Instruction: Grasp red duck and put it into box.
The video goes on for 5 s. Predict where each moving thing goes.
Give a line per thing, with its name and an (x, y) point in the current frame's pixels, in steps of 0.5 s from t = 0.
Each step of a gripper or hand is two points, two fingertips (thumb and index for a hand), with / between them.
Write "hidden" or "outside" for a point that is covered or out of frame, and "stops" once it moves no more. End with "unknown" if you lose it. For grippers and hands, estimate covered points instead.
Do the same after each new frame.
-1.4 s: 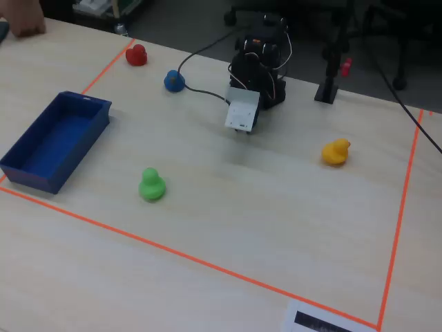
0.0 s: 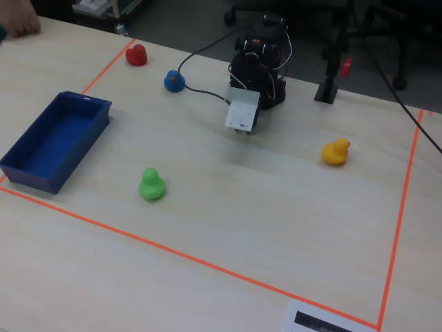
human hand on the left: (36, 25)/(38, 33) (36, 26)/(39, 33) (37, 27)/(40, 34) (38, 28)/(40, 35) (38, 27)/(41, 34) (36, 32)/(42, 29) (35, 33)/(46, 27) (37, 28)/(46, 23) outside outside outside
gripper: (239, 133)/(244, 134) (239, 133)/(244, 134) (239, 133)/(244, 134) (237, 132)/(243, 134) (226, 110)/(234, 112) (173, 65)/(173, 65) (137, 14)/(137, 14) outside/(139, 4) (150, 20)/(143, 34) (148, 43)/(141, 57) (144, 48)/(139, 59)

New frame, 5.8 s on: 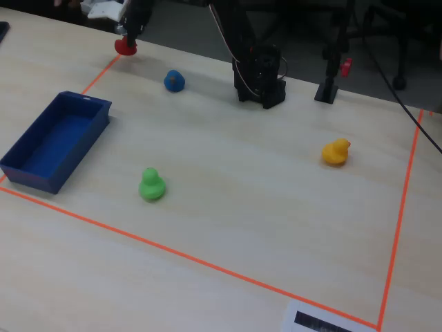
red duck: (126, 46) (93, 42) (67, 82) (46, 104) (49, 115) (65, 138) stops
gripper: (131, 42)/(130, 44) (102, 41)/(101, 43) (75, 80)/(75, 82) (48, 98)/(48, 101) (56, 108)/(56, 111) (65, 112)/(65, 120) (96, 72)/(96, 72) (214, 78)/(214, 78) (237, 99)/(237, 99) (238, 117)/(238, 117) (239, 127)/(239, 127)

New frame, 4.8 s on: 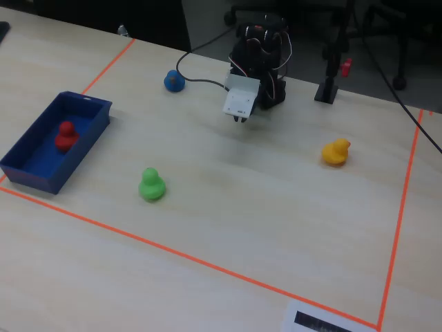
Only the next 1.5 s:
gripper: (239, 123)/(239, 123) (239, 130)/(239, 130) (240, 131)/(242, 132) (240, 131)/(242, 132)

